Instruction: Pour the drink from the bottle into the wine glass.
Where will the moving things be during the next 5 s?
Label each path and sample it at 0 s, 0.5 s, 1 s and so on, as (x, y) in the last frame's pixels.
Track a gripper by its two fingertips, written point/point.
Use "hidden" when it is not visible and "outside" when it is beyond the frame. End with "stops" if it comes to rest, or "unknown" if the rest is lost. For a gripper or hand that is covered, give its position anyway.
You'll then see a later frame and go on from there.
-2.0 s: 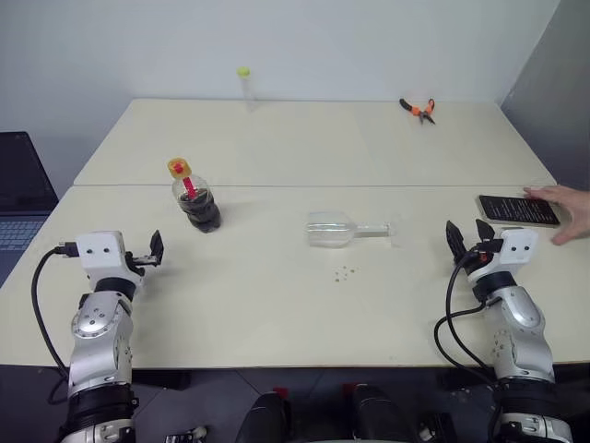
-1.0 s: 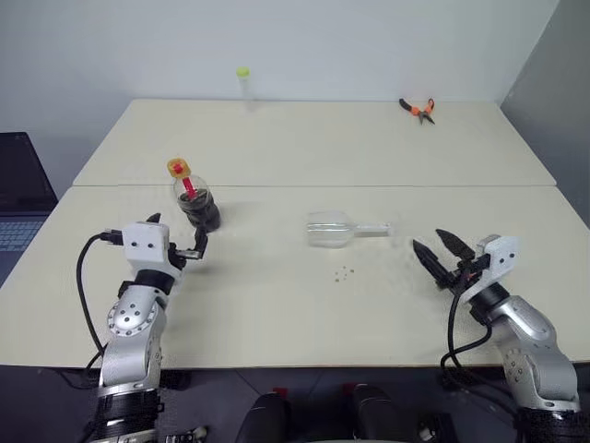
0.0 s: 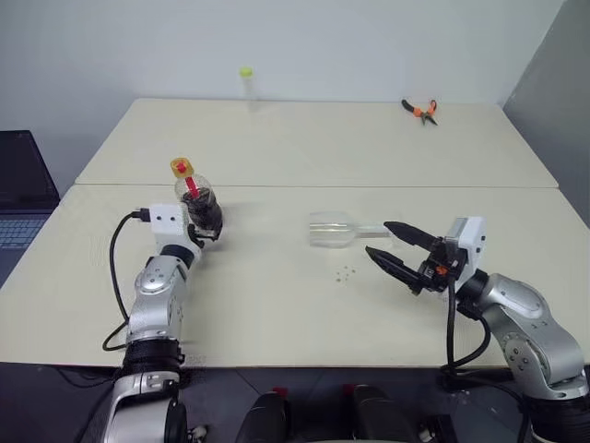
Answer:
clear plastic drink bottle: (196, 199) (196, 199) (219, 196) (275, 220) (316, 250) (324, 257) (324, 257) (329, 259) (336, 264) stops
yellow bottle cap: (179, 168) (179, 168) (209, 164) (277, 190) (327, 222) (337, 228) (338, 230) (347, 237) (360, 242) stops
left gripper: (180, 205)/(219, 211) (190, 192)/(227, 197) (210, 189)/(237, 194) (270, 211)/(293, 224) (315, 241)/(332, 259) (324, 246)/(340, 266) (324, 247)/(338, 265) (325, 247)/(337, 268) (333, 251)/(345, 274) stops
right gripper: (365, 247)/(383, 223) (353, 245)/(372, 220) (353, 243)/(372, 217) (342, 245)/(361, 218) (327, 242)/(345, 214) (324, 233)/(342, 207) (327, 234)/(336, 218) (345, 246)/(339, 225) (354, 258)/(361, 225) (343, 242)/(365, 222) (351, 242)/(362, 227)

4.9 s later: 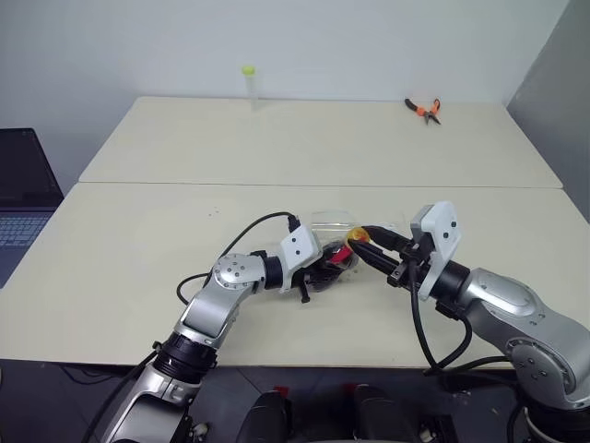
clear plastic drink bottle: (336, 261) (342, 263) (338, 264) (335, 261) (337, 250) stops
yellow bottle cap: (357, 238) (367, 238) (363, 239) (359, 235) (358, 219) (355, 219) stops
left gripper: (332, 248)/(344, 270) (338, 251)/(351, 271) (335, 251)/(348, 270) (331, 248)/(345, 267) (331, 239)/(346, 258) (329, 239)/(345, 257) stops
right gripper: (348, 241)/(361, 227) (363, 245)/(365, 226) (356, 236)/(366, 209) (353, 222)/(375, 196) (348, 214)/(371, 193) (352, 224)/(375, 202) (343, 230)/(365, 208) (348, 233)/(370, 213) (349, 235)/(371, 220) (344, 230)/(363, 218) (344, 223)/(359, 214)

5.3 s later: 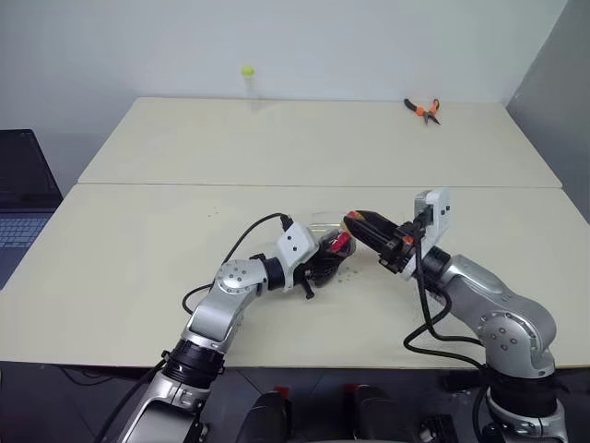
clear plastic drink bottle: (334, 251) (334, 249) (334, 251) (334, 252) (334, 252) (334, 252) (334, 252) (334, 252) (334, 252) (328, 243) (302, 219)
yellow bottle cap: (353, 221) (353, 219) (353, 223) (352, 225) (353, 225) (355, 224) (355, 224) (377, 224) (405, 224) (432, 249) hidden
left gripper: (327, 241)/(342, 260) (327, 239)/(342, 259) (328, 242)/(343, 260) (327, 243)/(343, 261) (327, 243)/(343, 261) (327, 243)/(343, 261) (327, 243)/(343, 261) (328, 243)/(343, 261) (328, 243)/(344, 261) (320, 235)/(337, 253) (291, 214)/(312, 229)
right gripper: (344, 218)/(356, 211) (346, 214)/(357, 209) (344, 213)/(362, 203) (350, 214)/(375, 199) (359, 224)/(381, 206) (346, 221)/(369, 205) (344, 223)/(361, 212) (366, 224)/(383, 215) (394, 225)/(411, 216) (417, 250)/(436, 239) (397, 252)/(418, 232)

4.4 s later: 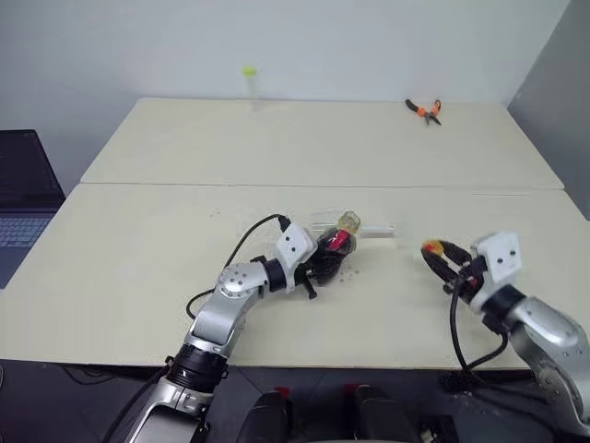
clear plastic drink bottle: (334, 248) (307, 224) (280, 200) (252, 182) (216, 190) (201, 197) (198, 201) stops
yellow bottle cap: (432, 249) hidden hidden hidden hidden hidden hidden (450, 269) stops
clear wine glass: (349, 230) (349, 230) (349, 230) (349, 230) (349, 230) (349, 230) (349, 230) (349, 230) (349, 230) (349, 226) (348, 217)
left gripper: (326, 239)/(342, 258) (297, 218)/(317, 234) (268, 197)/(291, 210) (237, 181)/(264, 191) (201, 184)/(227, 189) (186, 188)/(215, 193) (183, 219)/(224, 225) (207, 229)/(245, 245) (241, 205)/(270, 234) (244, 196)/(271, 228) (240, 186)/(269, 217)
right gripper: (421, 249)/(440, 241) (401, 251)/(422, 233) (380, 254)/(404, 226) (353, 255)/(378, 218) (298, 251)/(320, 212) (284, 252)/(306, 212) (307, 255)/(331, 217) (347, 250)/(368, 215) (369, 238)/(381, 205) (368, 231)/(376, 205) (372, 221)/(374, 209)

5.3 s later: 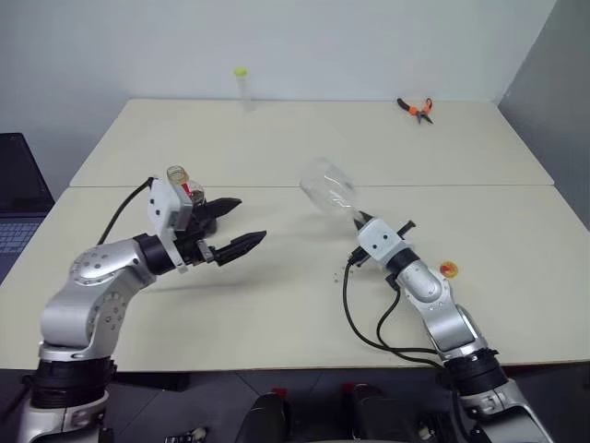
clear plastic drink bottle: (198, 201) (198, 201) (198, 201) (198, 201) (198, 201) (198, 201) (198, 201) (199, 200) (199, 197) (205, 193) (237, 170)
clear wine glass: (338, 198) (310, 197) (321, 205) (326, 204) (332, 204) stops
left gripper: (242, 201)/(267, 232) (228, 201)/(250, 234) (231, 200)/(254, 234) (232, 199)/(255, 233) (233, 198)/(256, 232) (224, 200)/(252, 229) (210, 205)/(246, 226) (179, 198)/(221, 212) (183, 193)/(219, 204) (191, 187)/(221, 195) (225, 170)/(246, 167)
right gripper: (354, 220)/(360, 211) (310, 221)/(323, 219) (315, 233)/(330, 224) (318, 237)/(337, 223) (321, 241)/(343, 221) (323, 253)/(345, 227) (329, 265)/(350, 229) (330, 264)/(349, 223) (327, 254)/(347, 214) (325, 246)/(346, 206) (330, 236)/(354, 201)

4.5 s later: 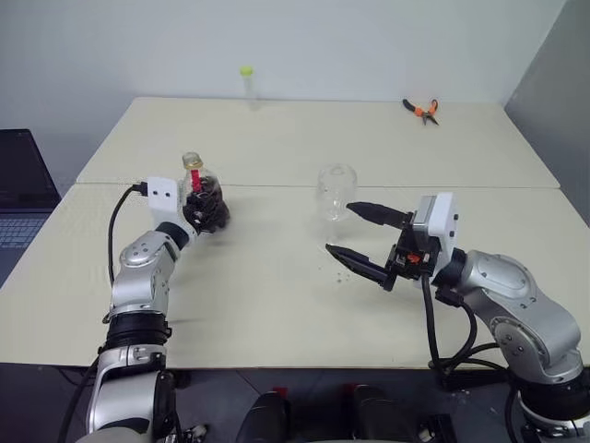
clear plastic drink bottle: (205, 193) (237, 170) (269, 147) (295, 133) (299, 131) (302, 130) (304, 130) (303, 129) (302, 128) (299, 125) (294, 121)
left gripper: (191, 187)/(221, 195) (225, 170)/(246, 167) (259, 152)/(271, 140) (287, 140)/(292, 120) (290, 139)/(297, 120) (293, 138)/(302, 121) (295, 137)/(306, 121) (294, 137)/(305, 120) (293, 136)/(304, 118) (290, 130)/(301, 121) (285, 119)/(296, 127)
right gripper: (325, 246)/(346, 206) (330, 236)/(354, 201) (334, 227)/(361, 195) (336, 217)/(367, 188) (335, 214)/(365, 187) (333, 212)/(364, 186) (333, 210)/(364, 185) (333, 210)/(364, 185) (333, 210)/(364, 185) (331, 212)/(362, 185) (328, 214)/(358, 186)

